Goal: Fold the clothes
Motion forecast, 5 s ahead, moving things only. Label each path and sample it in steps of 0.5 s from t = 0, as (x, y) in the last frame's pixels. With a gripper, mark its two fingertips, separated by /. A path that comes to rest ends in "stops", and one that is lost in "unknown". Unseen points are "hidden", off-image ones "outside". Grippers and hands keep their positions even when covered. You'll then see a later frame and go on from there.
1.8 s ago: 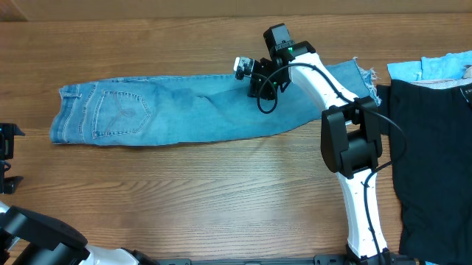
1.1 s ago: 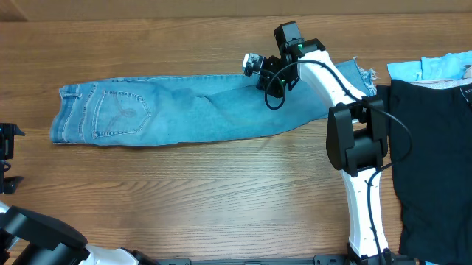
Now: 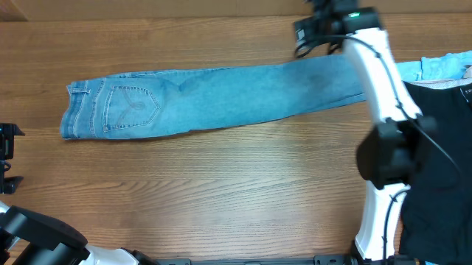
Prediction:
robot's left gripper: (22, 178)/(23, 137) (22, 178)/(23, 137) (65, 83)/(76, 74) (112, 112)/(112, 112) (112, 111)/(112, 111) (111, 109)/(111, 109) (87, 111)/(87, 111) (103, 83)/(103, 83) (127, 115)/(127, 115) (97, 114)/(97, 114) (205, 109)/(205, 109)
robot's right gripper: (302, 33)/(335, 24) (362, 42)/(399, 47) (362, 42)/(399, 47) (362, 42)/(399, 47) (353, 63)/(353, 63) (356, 71)/(356, 71) (373, 88)/(373, 88) (327, 79)/(327, 79) (288, 102)/(288, 102) (321, 97)/(321, 97) (324, 97)/(324, 97)

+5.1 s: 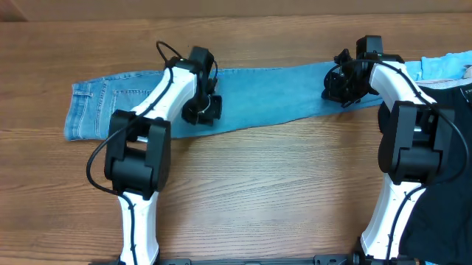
blue denim jeans: (216, 101) (204, 103) (193, 105) (186, 106) (202, 105) (221, 105) (222, 102) (211, 103) (204, 105) stops
robot's left gripper: (211, 122)/(211, 122) (173, 81)/(173, 81) (113, 114)/(113, 114) (72, 123)/(77, 120) (86, 103)/(103, 94) (91, 87)/(104, 81) (83, 93)/(94, 87) (86, 94)/(98, 87) (88, 94)/(99, 87) (169, 80)/(191, 70) (202, 103)/(228, 93)
robot's right gripper: (323, 97)/(324, 97) (324, 100)/(324, 100) (352, 71)/(370, 77) (361, 67)/(384, 74) (325, 92)/(334, 94) (371, 91)/(372, 91) (367, 54)/(367, 54) (257, 87)/(258, 87) (209, 114)/(236, 107) (295, 90)/(325, 95) (321, 88)/(352, 95)

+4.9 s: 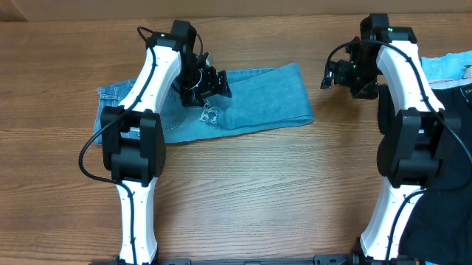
blue denim jeans: (204, 105) (204, 105) (204, 105) (204, 104) (204, 104) (204, 104) (204, 104) (204, 104) (284, 95) (284, 88) (267, 88)
robot's left gripper: (204, 103)/(230, 94) (193, 102)/(220, 94) (196, 105)/(222, 98) (210, 97)/(210, 97) (205, 87)/(205, 87) (162, 73)/(186, 67) (71, 95)/(103, 75) stops
robot's right gripper: (321, 88)/(352, 95) (321, 87)/(352, 95) (321, 87)/(352, 95) (321, 87)/(352, 95) (321, 87)/(352, 95) (321, 85)/(352, 93) (285, 93)/(305, 98) (293, 97)/(302, 98) (376, 77)/(376, 77) (328, 47)/(328, 47) (260, 59)/(261, 59)

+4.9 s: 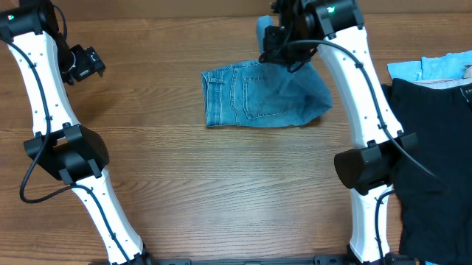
blue denim jeans: (268, 88) (259, 90) (256, 90) (253, 92) (253, 92) (250, 94) (247, 97) (240, 101) stops
robot's right gripper: (265, 58)/(265, 58) (232, 74)/(232, 74) (221, 76)/(221, 76) (188, 86)/(214, 82) (266, 49)/(266, 49) (228, 125)/(228, 125) (219, 92)/(219, 92) (214, 123)/(214, 123) (284, 103)/(284, 103) (291, 109)/(291, 109) (277, 127)/(277, 127)

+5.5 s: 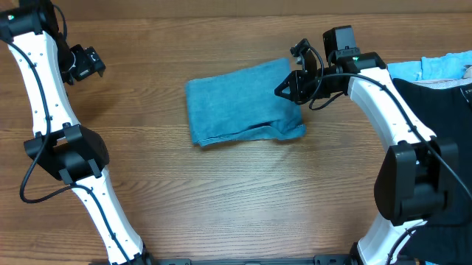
blue denim jeans: (243, 103) (243, 103) (243, 103) (243, 103) (243, 103) (243, 104) (243, 104) (243, 105) (215, 101) (179, 98) (177, 97)
robot's left gripper: (69, 95)/(101, 75) (69, 95)/(101, 75) (86, 73)/(112, 50) (227, 52)/(227, 52) (220, 89)/(220, 89) (196, 94)/(196, 94) (254, 48)/(255, 48) (288, 130)/(288, 130) (243, 134)/(243, 134) (141, 127)/(142, 127) (140, 90)/(141, 90)
robot's right gripper: (275, 93)/(275, 93) (259, 113)/(259, 113) (358, 38)/(389, 44) (365, 38)/(397, 46) stops

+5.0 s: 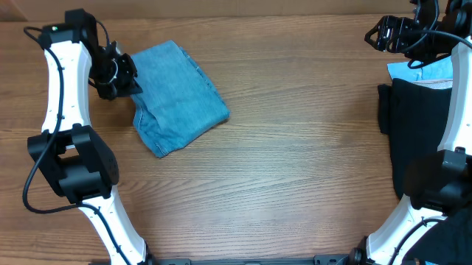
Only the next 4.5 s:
blue denim jeans: (177, 97) (167, 95) (156, 93) (146, 91) (144, 91) (143, 91) (130, 90) (88, 92) (62, 96) (54, 98)
robot's left gripper: (140, 90)/(141, 90) (151, 110)/(151, 110) (240, 84)/(240, 84) (178, 121)/(178, 121) (101, 103)/(136, 90) (89, 114)/(121, 103) (130, 116)/(131, 116) (64, 119)/(66, 119) (1, 122)/(41, 112) (73, 107)/(73, 107)

